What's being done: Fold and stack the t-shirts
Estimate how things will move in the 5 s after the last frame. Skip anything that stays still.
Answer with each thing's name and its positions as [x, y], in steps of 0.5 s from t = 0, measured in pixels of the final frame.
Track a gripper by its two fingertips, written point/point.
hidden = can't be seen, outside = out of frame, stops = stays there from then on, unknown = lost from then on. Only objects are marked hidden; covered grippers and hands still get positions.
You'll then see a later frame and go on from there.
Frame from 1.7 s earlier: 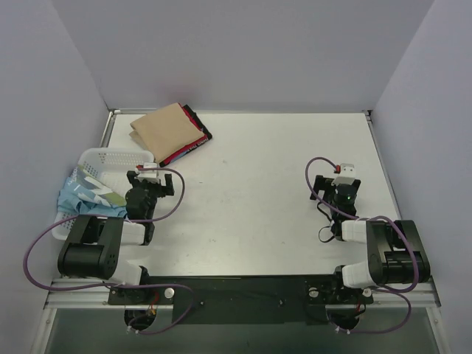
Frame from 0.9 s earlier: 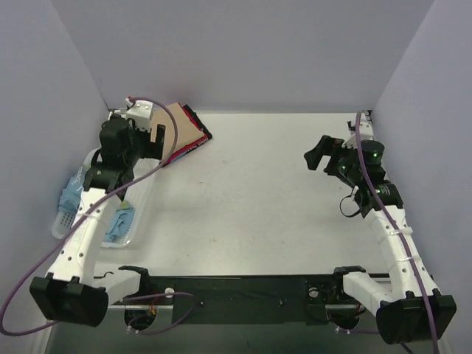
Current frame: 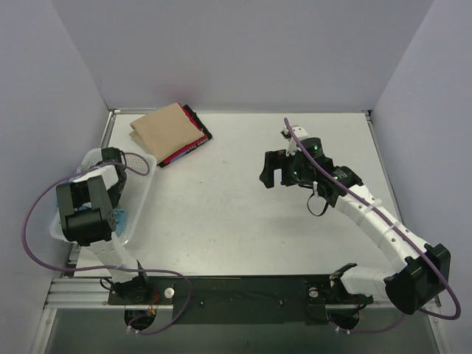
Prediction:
light blue t-shirt: [93, 205] [108, 169] [139, 139] [238, 148] [290, 221] [294, 220] [294, 220] [294, 220] [294, 220] [282, 220] [270, 217]
white plastic basket: [103, 198] [120, 195] [134, 193] [133, 194] [133, 194] [133, 194] [134, 198] [125, 214] [119, 215] stops
robot's left gripper: [89, 203]/[104, 209] [90, 180]/[90, 180] [104, 86]/[104, 86] [239, 112]/[239, 112] [231, 149]/[246, 165] [172, 149]/[178, 166] [183, 159]/[181, 171] [156, 168]/[156, 172] [146, 158]/[144, 179] [119, 129]/[129, 152] [123, 103]/[147, 118]
robot's right gripper: [260, 177]/[286, 171] [262, 172]/[289, 164] [261, 162]/[287, 153] [299, 150]/[328, 152] [318, 180]/[346, 189] [302, 184]/[329, 189] [296, 187]/[323, 190] [294, 187]/[321, 189] [264, 220]/[288, 208] [265, 213]/[267, 212] [285, 141]/[287, 139]

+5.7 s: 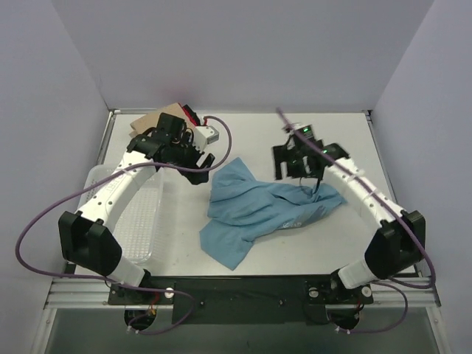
light blue t-shirt: [259, 210] [260, 212] [261, 208] [279, 204] [298, 199] [288, 201] [275, 202] [262, 204] [263, 204] [267, 202] [272, 151]
robot's left gripper: [195, 165]/[208, 180] [164, 171]/[182, 180] [170, 171]/[186, 180] [223, 192]/[229, 212] [245, 199]/[246, 201] [195, 117]/[195, 117] [172, 119]/[172, 119] [206, 135]/[218, 150] [206, 199]/[208, 220] [195, 219]/[195, 228] [189, 114]/[189, 114]
robot's right gripper: [278, 176]/[300, 173] [235, 219]/[245, 204] [254, 193]/[256, 191] [330, 178]/[332, 177] [325, 184]/[327, 184] [345, 156]/[348, 155] [346, 166]/[348, 166] [325, 178]/[327, 178] [319, 177]/[321, 177] [319, 175]/[321, 175] [348, 99]/[350, 99]

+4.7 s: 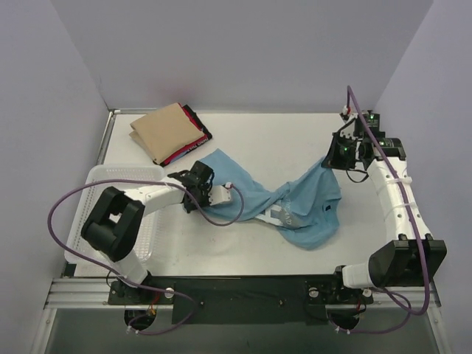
light blue t-shirt: [270, 200] [274, 108] [272, 137] [268, 198] [268, 201] [268, 201] [266, 190] [263, 167] [263, 167] [263, 167] [268, 163]
robot's left gripper: [194, 206]/[194, 206] [169, 50]/[169, 50] [175, 131]/[175, 131] [170, 205]/[170, 205] [171, 205]/[171, 205] [172, 208]/[172, 208] [178, 208]/[178, 208] [188, 205]/[188, 205] stops
robot's right gripper: [323, 164]/[325, 164] [369, 72]/[372, 73] [334, 168]/[336, 168] [300, 257]/[311, 265] [311, 228]/[323, 234] [299, 229]/[311, 234] [311, 203]/[312, 204] [293, 175]/[305, 177] [329, 188]/[342, 197] [330, 181]/[337, 197] [330, 186]/[331, 188]

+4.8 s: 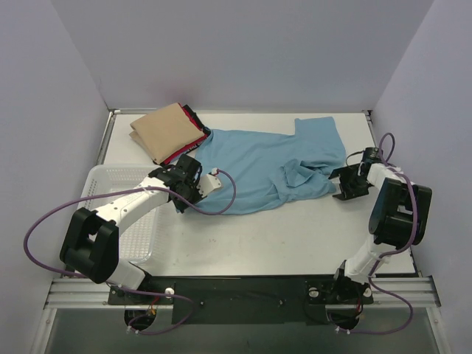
light blue t-shirt: [263, 167] [280, 157] [290, 136] [294, 114] [299, 85] [303, 111] [286, 181] [281, 191] stops
robot's left gripper: [187, 207]/[187, 207] [181, 167]/[181, 167] [155, 93]/[155, 93] [175, 70]/[175, 70] [190, 20]/[190, 20] [205, 85]/[205, 85] [190, 201]/[190, 201] [184, 216]/[184, 216] stops
robot's right gripper: [330, 180]/[334, 195] [364, 161]/[364, 163] [428, 122]/[431, 124] [411, 81]/[413, 83] [422, 39]/[424, 41] [386, 140]/[388, 142] [338, 241]/[339, 243] [353, 249]/[358, 266] [333, 206]/[344, 211] [320, 218]/[332, 223] [322, 219]/[330, 222]

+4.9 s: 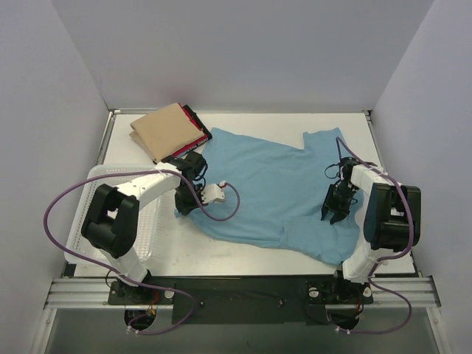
light blue t-shirt: [281, 192] [281, 192] [281, 192] [283, 186] [284, 182] [284, 181] [285, 181] [285, 181] [285, 181] [284, 182] [285, 189]
robot's left gripper: [187, 214]/[187, 214] [187, 213]/[187, 213] [186, 212]/[186, 212] [194, 189]/[194, 189] [196, 176]/[196, 176] [198, 174]/[198, 174] [195, 158]/[199, 168] [194, 173]/[195, 191] [191, 181]/[190, 192] [189, 189]/[189, 189] [189, 216]/[189, 216]
robot's right gripper: [323, 219]/[330, 223] [318, 213]/[327, 217] [325, 217]/[327, 218] [349, 189]/[351, 190] [350, 180]/[352, 180] [351, 171]/[354, 171] [349, 166]/[351, 167] [338, 156]/[355, 161] [359, 214]/[371, 231] [347, 235]/[348, 239] [363, 234]/[364, 236]

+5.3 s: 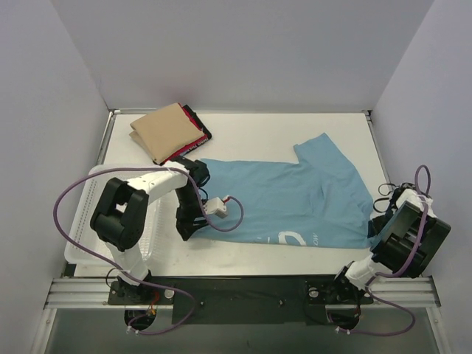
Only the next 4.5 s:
robot's left gripper: [188, 229]/[187, 240] [250, 166]/[254, 174] [305, 199]/[315, 204] [304, 193]/[314, 197] [312, 194]/[312, 194] [303, 189]/[303, 189] [300, 186]/[305, 190] [270, 175]/[276, 183] [204, 215]/[203, 231] [200, 223]/[199, 230]
robot's right gripper: [370, 238]/[374, 246] [371, 192]/[378, 198] [344, 189]/[346, 190] [340, 195]/[341, 196] [341, 201]/[342, 202] [344, 202]/[345, 203] [344, 196]/[345, 198] [340, 183]/[341, 185] [356, 173]/[363, 184] [371, 239]/[374, 254]

